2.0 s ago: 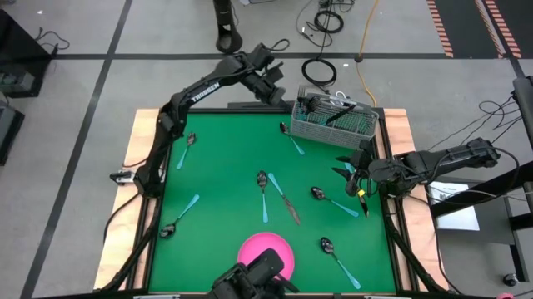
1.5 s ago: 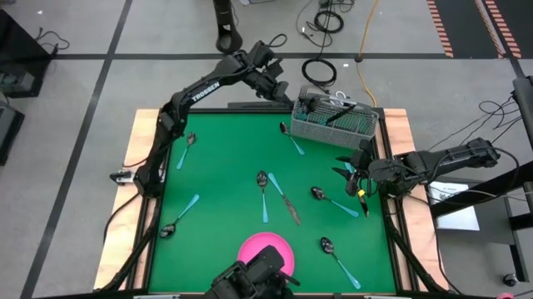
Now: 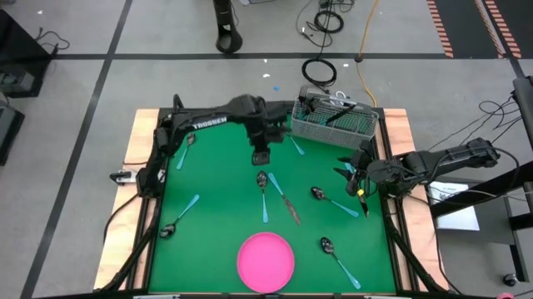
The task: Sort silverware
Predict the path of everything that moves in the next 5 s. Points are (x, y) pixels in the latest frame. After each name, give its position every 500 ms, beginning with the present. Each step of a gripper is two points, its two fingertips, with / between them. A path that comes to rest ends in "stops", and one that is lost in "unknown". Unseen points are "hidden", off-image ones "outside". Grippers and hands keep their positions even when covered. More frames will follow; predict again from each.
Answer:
knife with turquoise handle: (285, 199) (285, 199) (285, 199) (285, 199) (285, 199) (285, 199) (284, 199) (285, 198) (291, 195) (294, 192) (294, 190)
robot's left gripper: (266, 154)/(266, 159) (272, 168)/(271, 174) (290, 184)/(288, 188) (287, 194)/(284, 197) (285, 192)/(279, 198) (285, 191)/(279, 196) (282, 193)/(277, 198) (279, 195)/(279, 196) (286, 193)/(285, 193) (289, 189)/(289, 190) (292, 187)/(291, 189)

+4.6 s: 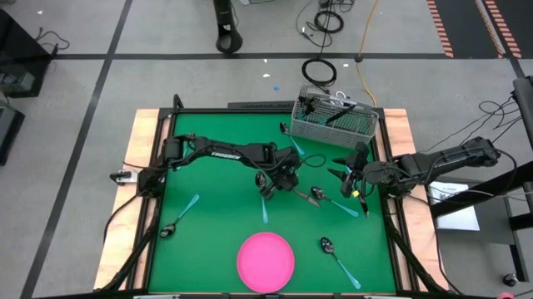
robot's right gripper: (328, 169)/(332, 161) (329, 169)/(332, 161) (329, 169)/(332, 161) (329, 169)/(332, 161) (329, 169)/(332, 161) (328, 169)/(332, 161) (328, 169)/(332, 161) (328, 169)/(332, 161) (326, 170)/(330, 162) (307, 187)/(310, 179) (299, 194)/(302, 187)

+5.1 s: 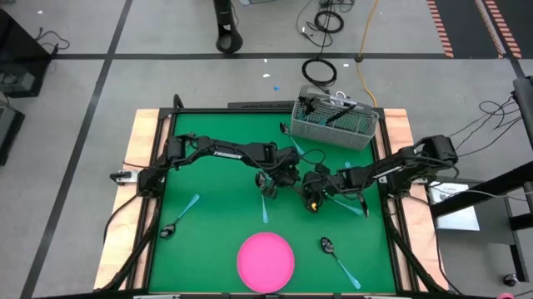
robot's left gripper: (288, 183)/(288, 184) (288, 181)/(288, 182) (289, 178)/(289, 178) (288, 177)/(288, 177) (288, 172)/(284, 179) (282, 168)/(277, 176) (282, 167)/(278, 175) (287, 169)/(282, 177) (286, 160)/(281, 168) (285, 168)/(280, 176) (285, 168)/(281, 176)
robot's right gripper: (300, 195)/(302, 188) (303, 193)/(304, 189) (303, 191)/(303, 191) (298, 190)/(298, 190) (295, 189)/(295, 189) (289, 187)/(292, 180) (291, 189)/(292, 186) (291, 187)/(291, 187) (289, 175)/(290, 175) (289, 178)/(290, 177) (287, 184)/(291, 177)

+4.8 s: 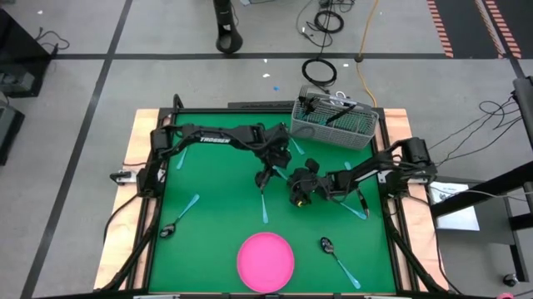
knife with turquoise handle: (296, 186) (296, 185) (298, 183) (299, 181) (300, 180) (300, 180) (299, 171) (311, 155) (324, 165) (330, 175) (332, 180)
robot's left gripper: (285, 168)/(281, 176) (285, 168)/(281, 176) (284, 171)/(280, 178) (284, 171)/(280, 179) (283, 170)/(279, 177) (282, 173)/(281, 175) (282, 164)/(281, 166) (294, 152)/(293, 154) (315, 175)/(314, 177) (326, 184)/(325, 186) (326, 189)/(325, 191)
robot's right gripper: (286, 183)/(289, 177) (291, 181)/(291, 180) (290, 179)/(290, 178) (287, 177)/(287, 177) (286, 176)/(286, 176) (286, 177)/(287, 175) (302, 169)/(306, 161) (329, 163)/(333, 156) (331, 171)/(332, 162) (330, 180)/(330, 170) (333, 189)/(331, 179)

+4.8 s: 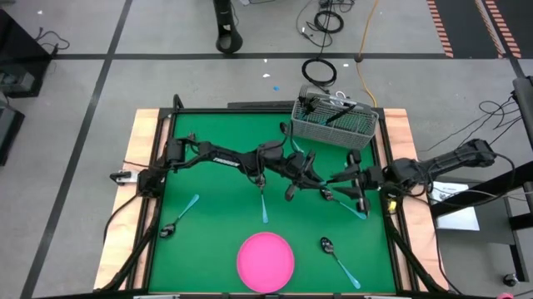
knife with turquoise handle: (332, 180) (331, 179) (329, 177) (326, 174) (322, 171) (321, 170) (322, 159) (326, 134) (330, 108) (335, 101) (338, 106)
robot's left gripper: (326, 186)/(325, 188) (325, 196)/(324, 198) (326, 193)/(324, 196) (326, 182)/(324, 186) (328, 176)/(326, 181) (328, 176)/(326, 180) (328, 175)/(327, 175) (327, 170)/(327, 170) (327, 108)/(327, 108) (334, 100)/(334, 100) (330, 104)/(330, 105)
robot's right gripper: (333, 188)/(331, 178) (335, 192)/(333, 182) (334, 179)/(334, 179) (326, 168)/(326, 168) (320, 169)/(320, 169) (319, 168)/(319, 168) (319, 168)/(319, 168) (325, 169)/(326, 160) (337, 164)/(338, 154) stops

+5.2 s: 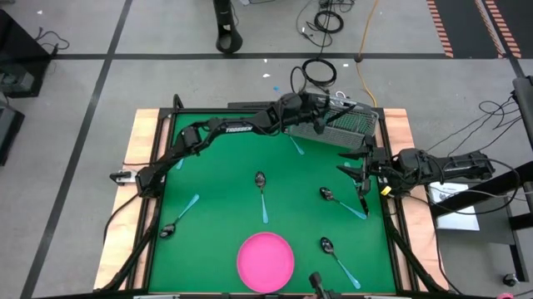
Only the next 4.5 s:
knife with turquoise handle: (357, 189) (357, 189) (357, 189) (357, 189) (357, 189) (357, 189) (357, 189) (357, 189) (351, 186) (346, 183)
robot's left gripper: (330, 107)/(330, 108) (330, 101)/(333, 105) (310, 104)/(311, 110) (264, 133)/(265, 139) (254, 136)/(255, 142) (272, 139)/(273, 145) stops
robot's right gripper: (337, 166)/(338, 155) (337, 167)/(338, 156) (337, 168)/(337, 157) (328, 171)/(329, 162) (326, 177)/(329, 169) (352, 178)/(360, 174) (351, 185)/(359, 179) (353, 188)/(358, 184) (354, 186)/(354, 185) (343, 179)/(343, 179)

